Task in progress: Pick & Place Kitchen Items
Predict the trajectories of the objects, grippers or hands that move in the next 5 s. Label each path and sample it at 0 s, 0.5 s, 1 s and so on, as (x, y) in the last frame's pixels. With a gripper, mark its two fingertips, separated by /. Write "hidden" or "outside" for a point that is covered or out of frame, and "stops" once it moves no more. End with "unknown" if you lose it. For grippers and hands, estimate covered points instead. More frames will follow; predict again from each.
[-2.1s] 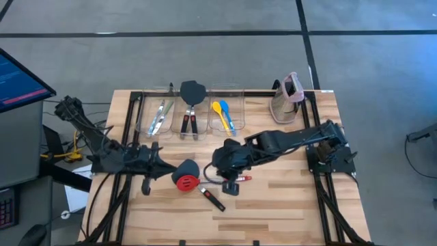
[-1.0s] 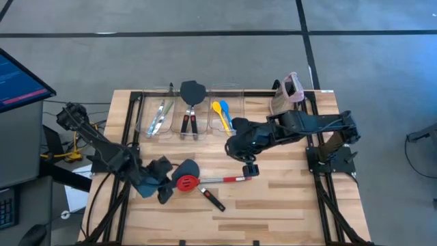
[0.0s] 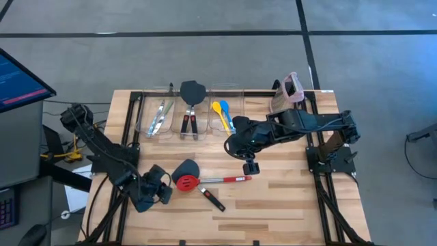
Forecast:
red slotted spoon: (209, 181) (209, 181) (209, 181) (209, 181) (209, 181) (209, 181) (210, 181) (210, 180) (212, 181) (218, 176) (219, 157)
robot's left gripper: (172, 189)/(172, 189) (176, 195)/(176, 195) (185, 204)/(185, 204) (176, 187)/(176, 187) (171, 185)/(172, 185) (174, 180)/(179, 181) (180, 180)/(183, 181) (182, 184)/(186, 184) (185, 184)/(186, 184) (189, 178)/(189, 178) (189, 162)/(189, 162)
robot's right gripper: (229, 152)/(229, 152) (230, 150)/(230, 150) (233, 140)/(233, 140) (243, 126)/(243, 126) (243, 127)/(243, 127) (243, 125)/(243, 125) (243, 122)/(243, 122) (243, 122)/(243, 122) (243, 121)/(243, 121) (245, 117)/(245, 117) (254, 123)/(254, 123)

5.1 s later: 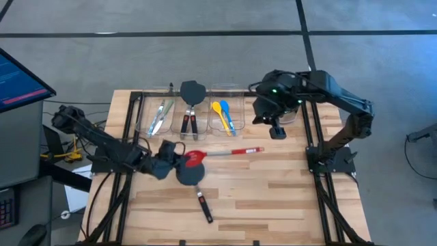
red slotted spoon: (219, 154) (217, 133) (216, 121) (217, 124) (219, 126) (220, 127) (220, 128) (220, 128) (220, 127) (223, 123) (225, 103)
robot's left gripper: (189, 157)/(189, 157) (188, 133)/(188, 133) (185, 123)/(185, 123) (186, 126)/(186, 126) (187, 127)/(187, 127) (188, 127)/(188, 127) (189, 128)/(189, 128) (188, 128)/(188, 128) (189, 127)/(189, 128) (184, 120)/(187, 123) (171, 112)/(172, 114)
robot's right gripper: (253, 123)/(253, 123) (247, 124)/(247, 124) (242, 133)/(242, 133) (229, 147)/(229, 146) (226, 141)/(227, 130) (229, 133)/(230, 120) (230, 129)/(231, 119) (230, 128)/(230, 125) (230, 128)/(230, 125) (233, 125)/(233, 123) (243, 109)/(244, 107)

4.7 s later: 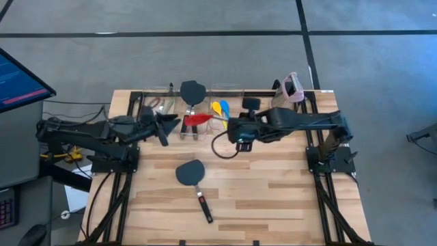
red slotted spoon: (225, 120) (225, 92) (226, 90) (227, 89) (225, 84) (224, 86) (225, 89) (225, 93) stops
robot's left gripper: (179, 115)/(181, 119) (170, 114)/(171, 115) (171, 115)/(171, 115) (171, 115)/(171, 115) (172, 115)/(172, 115) (174, 117)/(175, 117) (176, 117)/(176, 118) (178, 119)/(178, 119) stops
robot's right gripper: (236, 121)/(237, 119) (242, 102)/(244, 100) (236, 99)/(238, 98) (226, 109)/(228, 108) (225, 96)/(227, 95) (224, 96)/(225, 96) (225, 102)/(226, 102) (225, 102)/(229, 101) (218, 102)/(224, 99) (227, 87)/(232, 82) (239, 110)/(241, 106)

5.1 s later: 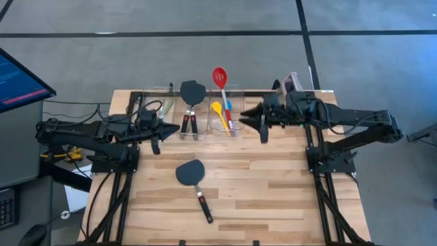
wide black spatula: (195, 185) (195, 185) (195, 185) (195, 185) (195, 185) (195, 185) (195, 185) (195, 185) (196, 185) (196, 183) (195, 174)
robot's left gripper: (180, 126)/(180, 126) (175, 154)/(175, 154) (169, 170)/(169, 171) (171, 174)/(171, 174) (172, 172)/(172, 172) (173, 170)/(176, 174) (180, 172)/(183, 176) (187, 170)/(190, 174) (189, 172)/(189, 173) (190, 172)/(190, 172) (189, 164)/(189, 164)
robot's right gripper: (239, 118)/(240, 113) (232, 142)/(233, 137) (229, 145)/(230, 140) stops

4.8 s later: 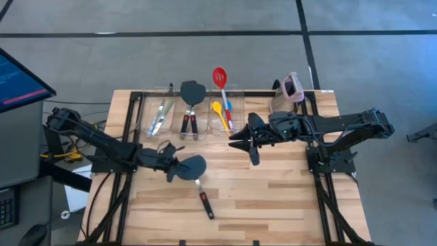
wide black spatula: (196, 180) (193, 165) (183, 154) (184, 149) (185, 144) (187, 141) (189, 140) stops
robot's left gripper: (190, 169)/(190, 169) (184, 153)/(184, 153) (178, 139)/(178, 139) (176, 128)/(176, 129) (180, 128)/(180, 128) (181, 125)/(181, 125) (183, 122)/(183, 122) (186, 122)/(186, 122) (185, 121)/(185, 121) stops
robot's right gripper: (229, 144)/(229, 139) (229, 144)/(229, 139) (228, 144)/(229, 139) (215, 159)/(216, 155) (203, 165)/(204, 159) (199, 170)/(199, 165) (198, 169)/(198, 163) (197, 167)/(198, 162) stops

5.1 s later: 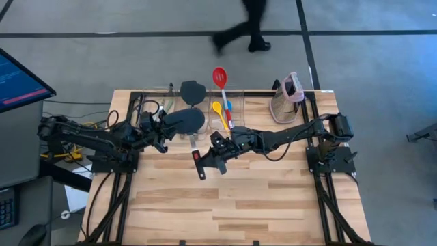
wide black spatula: (189, 137) (190, 127) (201, 114) (200, 115) (199, 116) (199, 116) (198, 116) (193, 115) (190, 106) (191, 89) (199, 96)
robot's left gripper: (184, 118)/(184, 120) (176, 110)/(176, 116) (173, 111)/(171, 117) (194, 124)/(191, 131) (204, 121)/(203, 128) (209, 122)/(208, 126) (208, 123)/(208, 123) (205, 118)/(205, 118) (202, 108)/(202, 108) (198, 93)/(198, 93) (204, 102)/(204, 102)
robot's right gripper: (197, 165)/(197, 164) (196, 159)/(196, 158) (205, 142)/(205, 139) (205, 142)/(205, 140) (205, 143)/(205, 140) (205, 142)/(205, 140) (205, 141)/(205, 139) (210, 140)/(209, 130) (246, 125)/(242, 115) (264, 125)/(261, 113) (260, 129)/(258, 116)

